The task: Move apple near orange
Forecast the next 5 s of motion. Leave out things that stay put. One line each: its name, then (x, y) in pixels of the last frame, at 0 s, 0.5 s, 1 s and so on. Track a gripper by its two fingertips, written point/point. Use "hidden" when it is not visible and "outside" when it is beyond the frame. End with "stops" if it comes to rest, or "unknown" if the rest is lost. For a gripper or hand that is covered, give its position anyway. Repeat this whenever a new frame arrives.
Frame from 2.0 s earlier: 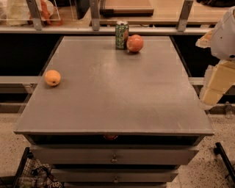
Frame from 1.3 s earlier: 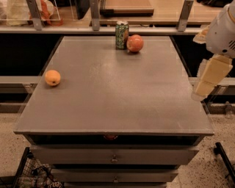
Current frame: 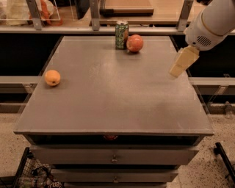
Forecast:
robot gripper: (171, 77)/(184, 32) (157, 69)/(174, 30) (145, 62)/(164, 31) (145, 62)/(164, 31) (142, 61)/(161, 30) (139, 59)/(157, 30) (134, 58)/(151, 29) (129, 56)/(147, 28) (126, 56)/(144, 28) (125, 55)/(140, 31) (127, 51)/(133, 37)

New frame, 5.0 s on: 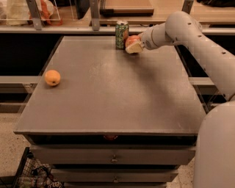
red apple: (134, 44) (134, 41) (133, 38) (132, 35) (130, 32) (126, 34) (114, 38) (104, 50) (101, 53) (94, 56) (87, 57)
robot gripper: (127, 51)/(133, 37) (127, 48)/(133, 34) (127, 46)/(133, 32) (127, 44)/(132, 29) (124, 41)/(129, 25) (121, 44)/(124, 27) (111, 49)/(111, 30) (103, 61)/(101, 41) (101, 64)/(98, 44) (94, 66)/(91, 46) (87, 66)/(84, 47)

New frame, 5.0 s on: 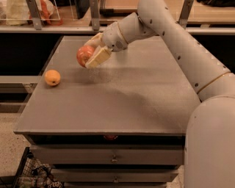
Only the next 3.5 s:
red apple: (87, 57) (79, 60) (72, 70) (72, 71) (70, 72) stops
robot gripper: (87, 66)/(84, 47) (80, 70)/(76, 50) (73, 80)/(69, 61) (72, 81)/(68, 62) (70, 82)/(66, 63) (71, 83)/(67, 60) (76, 88)/(71, 52) (79, 87)/(74, 50)

